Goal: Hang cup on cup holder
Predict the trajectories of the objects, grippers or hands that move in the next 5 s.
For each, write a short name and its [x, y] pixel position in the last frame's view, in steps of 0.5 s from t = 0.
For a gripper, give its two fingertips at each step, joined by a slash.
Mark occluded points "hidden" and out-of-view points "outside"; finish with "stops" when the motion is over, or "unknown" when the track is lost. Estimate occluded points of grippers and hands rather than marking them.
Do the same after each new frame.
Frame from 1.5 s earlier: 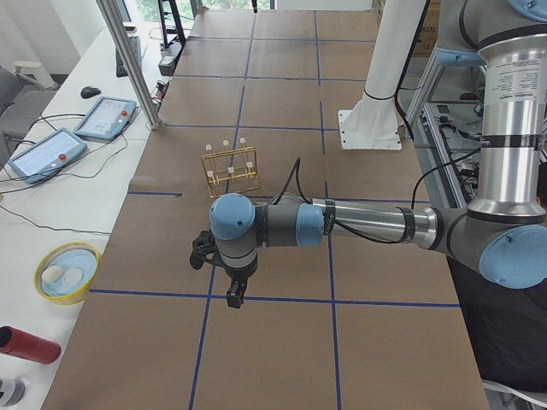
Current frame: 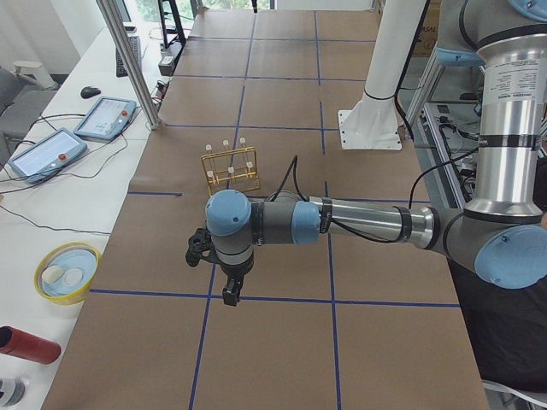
robot's left gripper: [237, 300]/[246, 269] [229, 291]/[240, 260] [219, 285]/[230, 255] [207, 267]/[218, 239] [205, 229]/[214, 204] [210, 207]/[218, 184] [225, 205]/[231, 181] [236, 213]/[240, 190] [244, 223]/[248, 200] [249, 229]/[252, 206] [261, 234]/[263, 212]

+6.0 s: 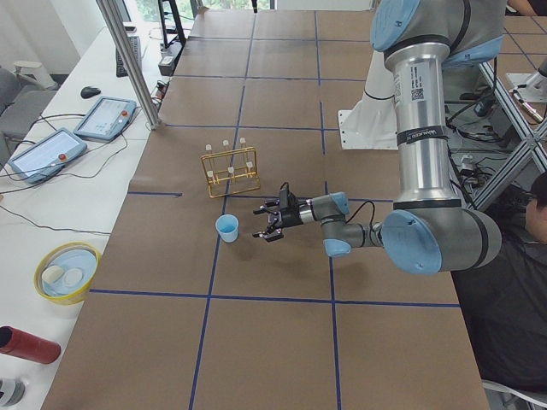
light blue cup: [227, 228] [227, 228] [227, 228] [227, 228] [227, 228] [227, 228] [227, 228] [226, 227] [225, 219] [225, 204] [230, 199]
robot's left gripper: [253, 235]/[254, 214] [244, 237]/[245, 216] [231, 237]/[231, 216] [225, 238]/[224, 218] [224, 241]/[223, 221] [224, 241]/[223, 221] [224, 241]/[224, 222] [225, 242]/[224, 224] [224, 238]/[223, 224] [219, 218]/[222, 205] [224, 207]/[230, 198]

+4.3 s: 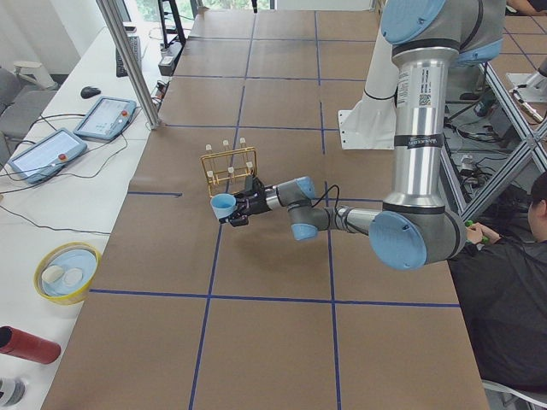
light blue cup: [223, 206] [228, 201] [233, 196] [237, 189] [240, 180] [242, 172] [247, 167] [253, 164] [259, 162] [259, 158] [258, 155]
robot's left gripper: [219, 224]/[221, 211] [223, 209]/[228, 199] [226, 207]/[233, 202] [223, 195]/[231, 199] [219, 180]/[226, 193] [227, 164]/[230, 183] [238, 159]/[239, 179] [246, 157]/[246, 177] [251, 153]/[251, 172] [252, 149]/[252, 168] [251, 145]/[251, 164]

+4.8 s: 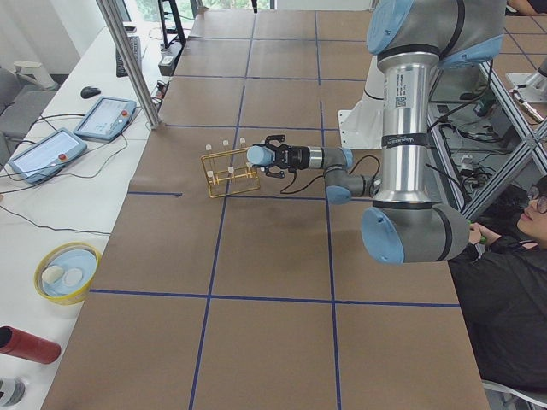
light blue cup: [259, 155] [258, 155] [255, 156] [249, 159] [248, 160] [247, 161] [246, 162] [247, 166] [248, 170] stops
robot's left gripper: [251, 147]/[251, 166] [250, 146]/[250, 165] [243, 149]/[243, 168] [240, 150]/[240, 169] [240, 153]/[240, 171] [239, 153]/[239, 171] [239, 154]/[239, 171] [238, 154]/[239, 171] [240, 151]/[240, 175] [241, 150]/[242, 175] [244, 153]/[247, 178]

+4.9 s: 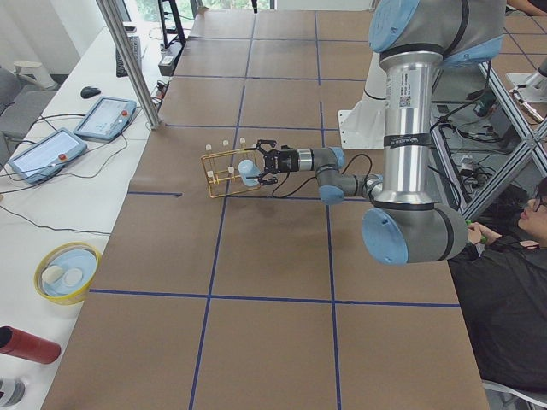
robot's left gripper: [244, 152]/[246, 177] [242, 161]/[248, 179] [232, 170]/[244, 178] [235, 183]/[251, 179] [244, 192]/[259, 178] [229, 210]/[243, 190] [234, 234]/[242, 210] [230, 259]/[239, 234] [219, 289]/[229, 261] [228, 304]/[235, 273] [229, 304]/[236, 273]

